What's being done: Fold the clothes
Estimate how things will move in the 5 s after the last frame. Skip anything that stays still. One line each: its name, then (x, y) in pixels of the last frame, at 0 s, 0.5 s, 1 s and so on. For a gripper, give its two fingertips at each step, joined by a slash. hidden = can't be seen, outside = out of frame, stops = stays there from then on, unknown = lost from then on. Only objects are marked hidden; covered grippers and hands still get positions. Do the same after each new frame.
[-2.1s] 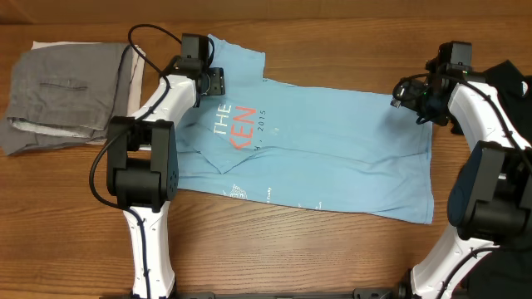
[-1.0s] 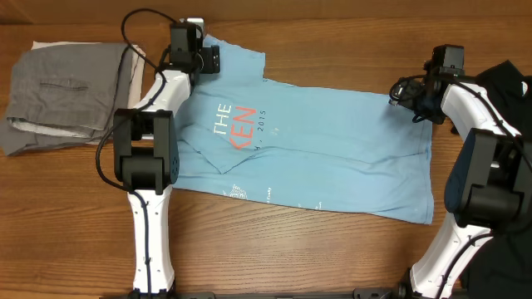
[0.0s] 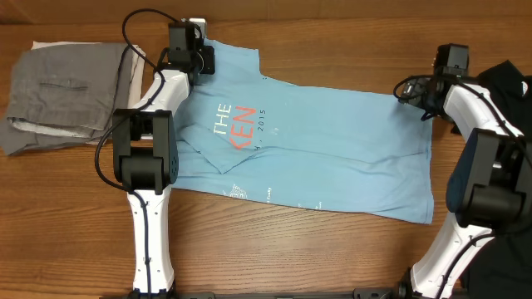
light blue t-shirt: (294, 140) (293, 140) (293, 140) (291, 148) (289, 158) (287, 168) (287, 171) (287, 170) (287, 170) (288, 172) (289, 176)
robot's left gripper: (202, 53)/(204, 53) (203, 53)/(203, 53) (205, 52)/(205, 52) (191, 58)/(191, 58) (172, 93)/(172, 93) (163, 120)/(163, 120) (166, 165)/(166, 165) (153, 152)/(170, 147) (203, 137)/(203, 137) (194, 159)/(194, 159) (191, 159)/(192, 158)
robot's right gripper: (409, 95)/(442, 108) (418, 104)/(424, 106) (421, 104)/(421, 104) (418, 109)/(419, 109) (421, 140)/(421, 140) (430, 165)/(430, 165) (425, 189)/(425, 190) (418, 175)/(439, 188) (390, 177)/(391, 177) (392, 207)/(392, 207) (409, 190)/(409, 190)

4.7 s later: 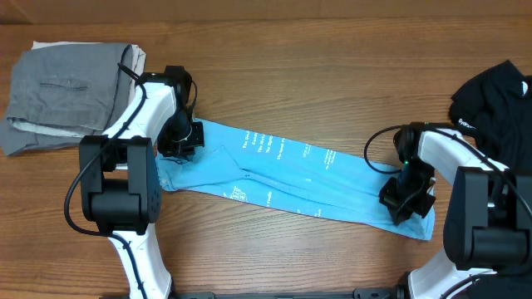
light blue t-shirt: (289, 176) (289, 176) (289, 176) (288, 175) (287, 150) (286, 135) (286, 135) (286, 135) (288, 135) (298, 135) (302, 134)
robot's left gripper: (190, 158)/(190, 158) (192, 151)/(195, 151) (189, 145)/(189, 145) (194, 169)/(194, 169) (196, 146)/(196, 146) (188, 118)/(190, 117) (184, 123)/(187, 122) (138, 134)/(169, 119) (126, 139)/(163, 120) stops
robot's right gripper: (397, 224)/(397, 224) (421, 191)/(424, 194) (403, 200)/(404, 201) (388, 208)/(388, 208) (390, 161)/(390, 161) (402, 138)/(405, 140) (402, 172)/(402, 172) (432, 123)/(453, 135) (409, 147)/(434, 160) (421, 154)/(421, 155) (455, 125)/(455, 125)

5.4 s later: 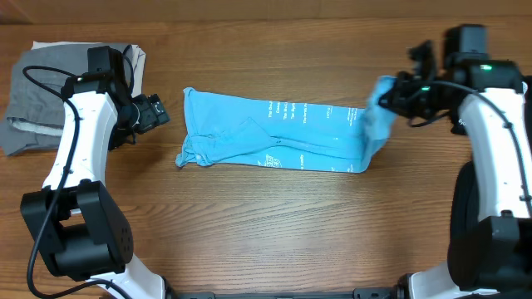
light blue t-shirt: (283, 131) (266, 133) (266, 134) (266, 134) (266, 134) (266, 134) (273, 135) (304, 136) (323, 135) (301, 134) (296, 133)
robot's right gripper: (378, 103)/(378, 103) (287, 126)/(287, 126) (286, 127)/(306, 130) (262, 125)/(282, 129) (250, 147)/(278, 140) (339, 127)/(367, 133) (335, 145)/(346, 147) (410, 140)/(410, 141) (355, 114)/(355, 115) (283, 120)/(284, 120) (275, 123)/(294, 123)

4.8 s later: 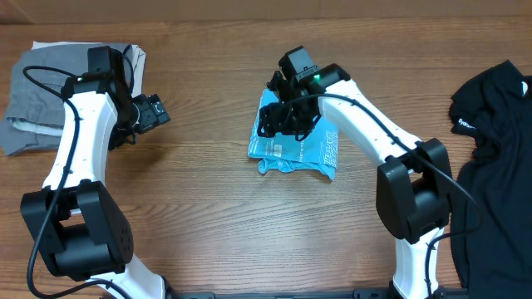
light blue t-shirt: (296, 133) (296, 133) (296, 133) (296, 133) (296, 133) (296, 133) (296, 133) (296, 133) (296, 133) (297, 133) (229, 96)
robot's left gripper: (126, 139)/(163, 120) (126, 139)/(163, 120) (126, 139)/(163, 120) (126, 140)/(163, 120) (126, 139)/(163, 120) (126, 139)/(163, 120) (177, 127)/(206, 112) (259, 134)/(297, 131) (251, 149)/(287, 146) (264, 149)/(282, 147) (267, 131)/(268, 131)
robot's right gripper: (260, 133)/(283, 131) (283, 142)/(283, 142) (275, 165)/(275, 165) (325, 112)/(325, 112) (326, 122)/(326, 122) (406, 86)/(436, 110) (425, 90)/(455, 117) stops

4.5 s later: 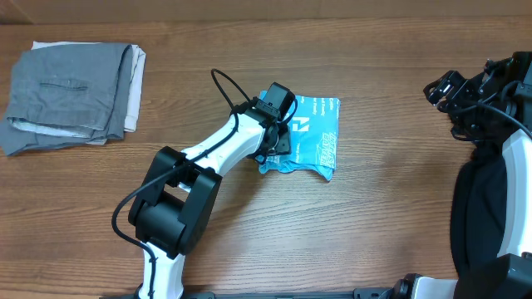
light blue t-shirt: (297, 133) (229, 96) (161, 59) (87, 35) (17, 53) (55, 44) (70, 63) (60, 78) stops
robot's left gripper: (264, 149)/(282, 147) (267, 131)/(268, 131) (192, 69)/(194, 69) (68, 35)/(70, 35) outside (36, 40)/(37, 38) (60, 80)/(60, 79) (47, 121)/(58, 88) (39, 71)/(39, 71) (71, 119)/(71, 119) (100, 56)/(107, 51)

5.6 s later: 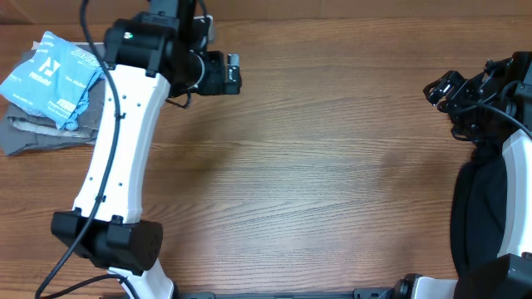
robot's right gripper: (425, 90)/(455, 117) (425, 90)/(455, 117) (430, 84)/(462, 110) (421, 164)/(470, 153) outside/(482, 275) (397, 196)/(442, 178) (370, 175)/(414, 156) (359, 176)/(402, 161) (363, 176)/(407, 165) stops

